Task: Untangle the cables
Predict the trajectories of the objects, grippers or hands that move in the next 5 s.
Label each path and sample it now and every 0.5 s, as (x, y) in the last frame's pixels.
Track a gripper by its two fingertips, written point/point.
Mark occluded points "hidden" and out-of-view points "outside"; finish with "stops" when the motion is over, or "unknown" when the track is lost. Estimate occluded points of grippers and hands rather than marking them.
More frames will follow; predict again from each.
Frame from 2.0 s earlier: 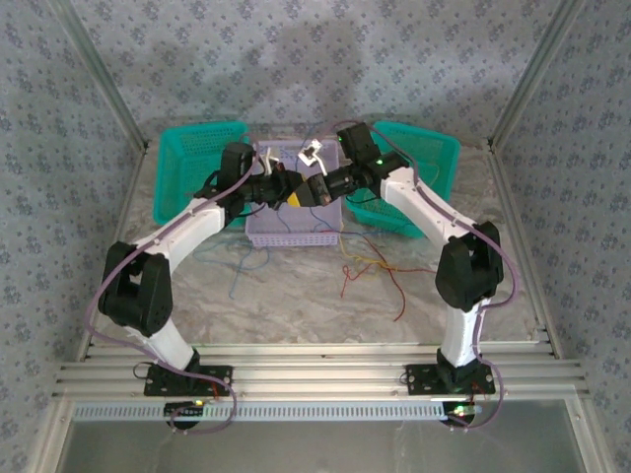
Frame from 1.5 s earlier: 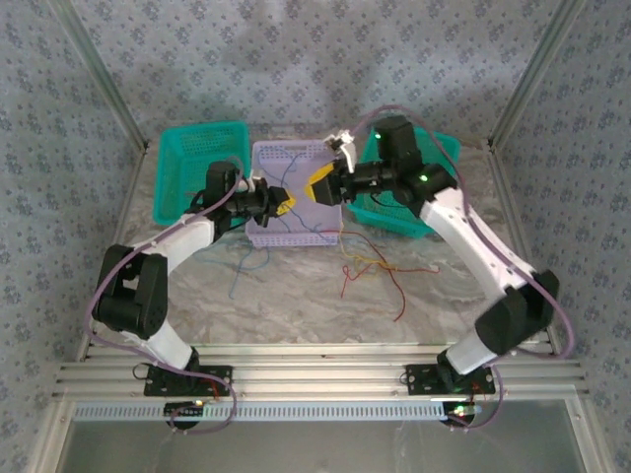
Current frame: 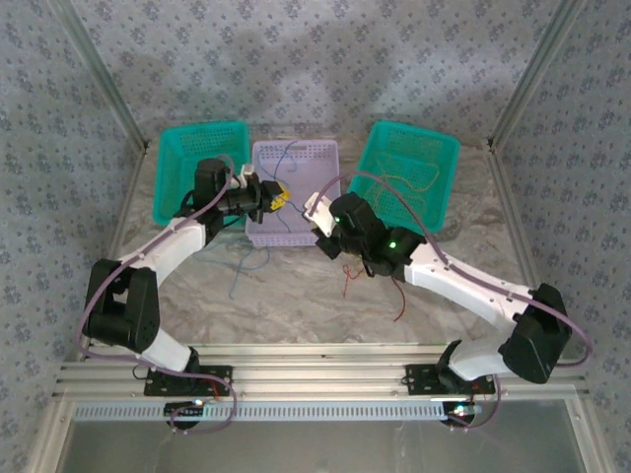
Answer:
blue cable: (302, 198) (305, 187) (304, 184) (308, 176) (309, 171) (303, 183) stops
red cable: (376, 271) (370, 264) (367, 261) (367, 261) (367, 261) (367, 261) (367, 261) (367, 261) (367, 261) (366, 261) (359, 253)
robot's left gripper: (290, 194)/(290, 194) (311, 204)/(311, 203) (324, 208)/(324, 207) (303, 214)/(310, 192) (246, 235)/(258, 211) (235, 231)/(248, 211) (234, 232)/(248, 211) (231, 241)/(247, 219) (228, 243)/(245, 222) (230, 246)/(249, 226) (234, 247)/(253, 227)
robot's right gripper: (318, 224)/(318, 224) (307, 190)/(308, 189) (290, 170)/(291, 170) (306, 146)/(306, 145) (307, 117)/(308, 117) (294, 159)/(295, 158) (290, 181)/(303, 177) (307, 152)/(327, 147) (336, 251)/(353, 244) (338, 267)/(348, 263) (333, 253)/(333, 253)

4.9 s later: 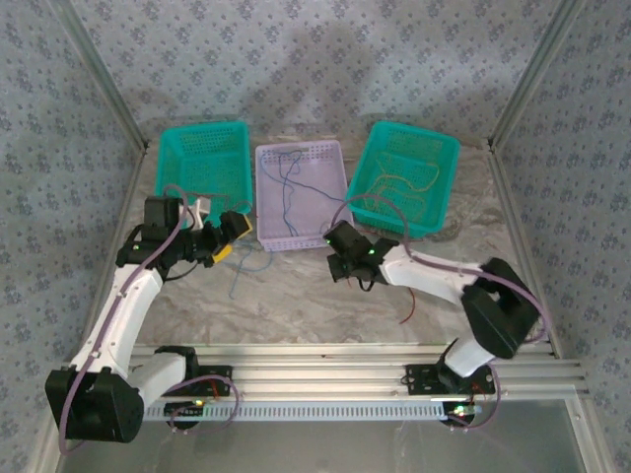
red cable: (365, 260) (335, 227) (340, 227) (344, 227) (328, 206) (277, 166) (227, 180) (237, 198) (247, 210) stops
robot's left gripper: (232, 248)/(250, 227) (254, 246)/(272, 228) (290, 247)/(307, 232) (297, 251)/(316, 233) (294, 241)/(312, 227) (267, 257)/(285, 251) (243, 269)/(262, 264) (241, 273)/(264, 267) (228, 256)/(254, 245) (216, 254)/(241, 235) (217, 230)/(244, 209)
robot's right gripper: (341, 262)/(341, 262) (310, 216)/(310, 216) (306, 223)/(307, 223) (325, 225)/(325, 225) (342, 211)/(343, 211) (263, 139)/(263, 139) (215, 166)/(215, 166) (231, 167)/(239, 172) (255, 154)/(268, 152) (291, 229)/(306, 220) (290, 239)/(305, 227)

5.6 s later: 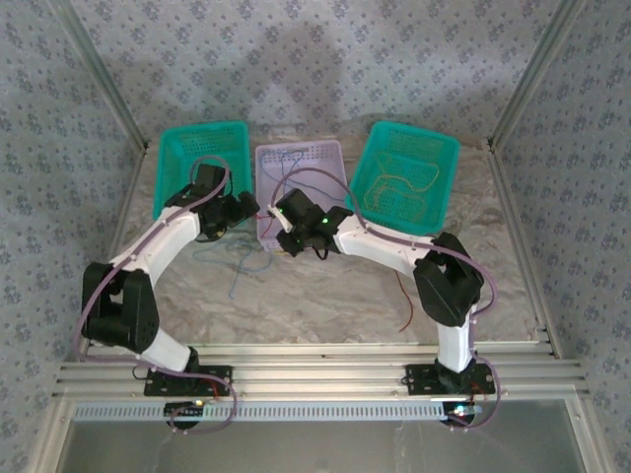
red cable: (247, 210) (251, 204) (255, 206) (255, 207) (255, 207) (255, 207) (257, 206) (253, 203) (235, 192) (214, 185) (217, 186)
yellow cable: (289, 243) (289, 221) (353, 170) (395, 170) (411, 175) (405, 189) stops
robot's left gripper: (224, 227)/(251, 209) (234, 215)/(258, 201) (237, 216)/(259, 205) (246, 202)/(271, 193) (255, 208)/(279, 202) (258, 211)/(275, 207) (262, 211)/(270, 209) (264, 209)/(264, 209) (252, 195)/(253, 195) (209, 185)/(210, 185) (211, 187)/(218, 182)
robot's right gripper: (285, 239)/(290, 236) (290, 219)/(290, 219) (370, 165)/(370, 165) (413, 167)/(413, 167) (425, 164)/(432, 167) (415, 164)/(429, 170) (412, 163)/(425, 169) (412, 160)/(426, 166) (407, 158)/(421, 164) (382, 160)/(397, 163) (350, 210)/(366, 208)

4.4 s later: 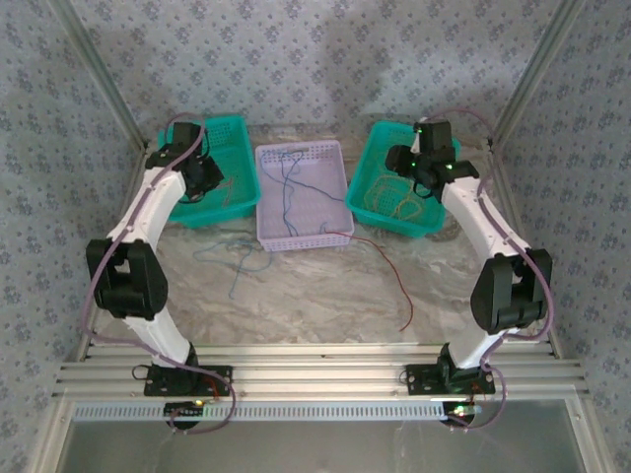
red cable: (385, 270) (385, 270) (385, 270) (385, 270) (381, 267) (381, 267) (375, 265) (351, 249) (314, 224) (255, 195) (229, 197)
robot's left gripper: (211, 184)/(211, 183) (215, 190)/(216, 189) (198, 186)/(224, 166) (193, 185)/(223, 164) (190, 203)/(221, 182) (185, 209)/(215, 188) (183, 211)/(214, 191) (182, 211)/(212, 190) (179, 212)/(210, 192) (192, 227)/(219, 208) (211, 207)/(231, 195)
robot's right gripper: (392, 158)/(406, 162) (351, 192)/(367, 190) (366, 250)/(382, 247) (360, 247)/(374, 243) (358, 234)/(358, 234) (347, 237)/(359, 231) (349, 245)/(360, 240) (350, 234)/(350, 234) (326, 213)/(326, 213) (248, 158)/(248, 158) (225, 172)/(225, 172)

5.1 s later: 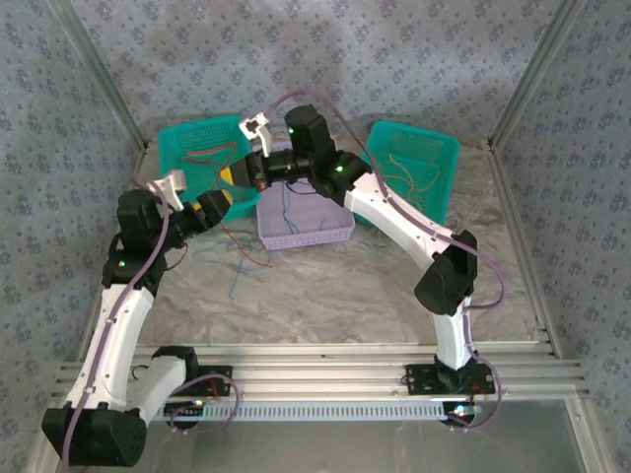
blue cable: (237, 261) (237, 261) (237, 261) (237, 261) (236, 261) (235, 260) (235, 259) (229, 262) (232, 252) (268, 203) (293, 177)
red cable: (226, 199) (212, 186) (204, 171) (204, 169) (206, 173) (209, 172) stops
robot's left gripper: (214, 205)/(229, 196) (214, 200)/(215, 200) (192, 176)/(193, 176) (202, 169)/(202, 169) (210, 191)/(210, 190) (200, 197)/(221, 183) (183, 154)/(209, 130) (168, 177)/(196, 151) (155, 205)/(185, 179) (158, 223)/(188, 198) (159, 225)/(188, 200)
robot's right gripper: (223, 176)/(223, 176) (228, 180)/(234, 177) (252, 227)/(264, 216) (236, 275)/(248, 262) (233, 276)/(244, 263) (237, 278)/(248, 265) (241, 268)/(241, 267) (225, 275)/(225, 275) (230, 260)/(230, 259) (246, 204)/(246, 204) (284, 120)/(284, 120)

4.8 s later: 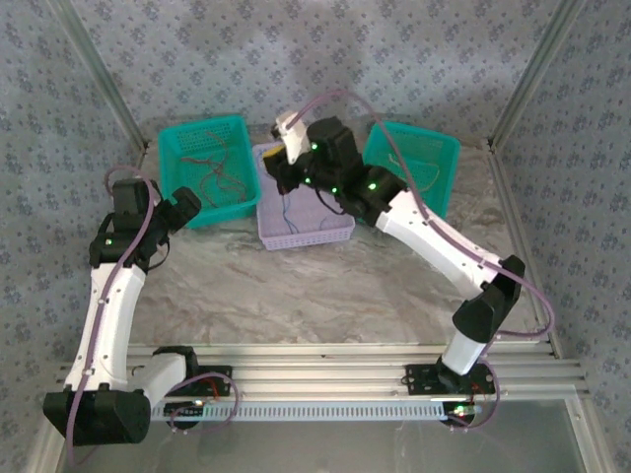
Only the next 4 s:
blue cable: (290, 173) (298, 181) (307, 189) (305, 203) stops
robot's left gripper: (159, 225)/(189, 200) (159, 222)/(188, 198) (160, 223)/(189, 198) (160, 223)/(190, 199) (148, 233)/(180, 209) (145, 243)/(180, 223) (147, 241)/(182, 224) (147, 243)/(180, 227) (172, 234)/(205, 228)
robot's right gripper: (266, 158)/(266, 158) (302, 104)/(302, 103) (310, 160)/(310, 160) (307, 164)/(327, 158) (421, 178)/(461, 183) (447, 216)/(481, 228) (433, 206)/(467, 213) (428, 206)/(463, 211) (428, 206)/(463, 211)

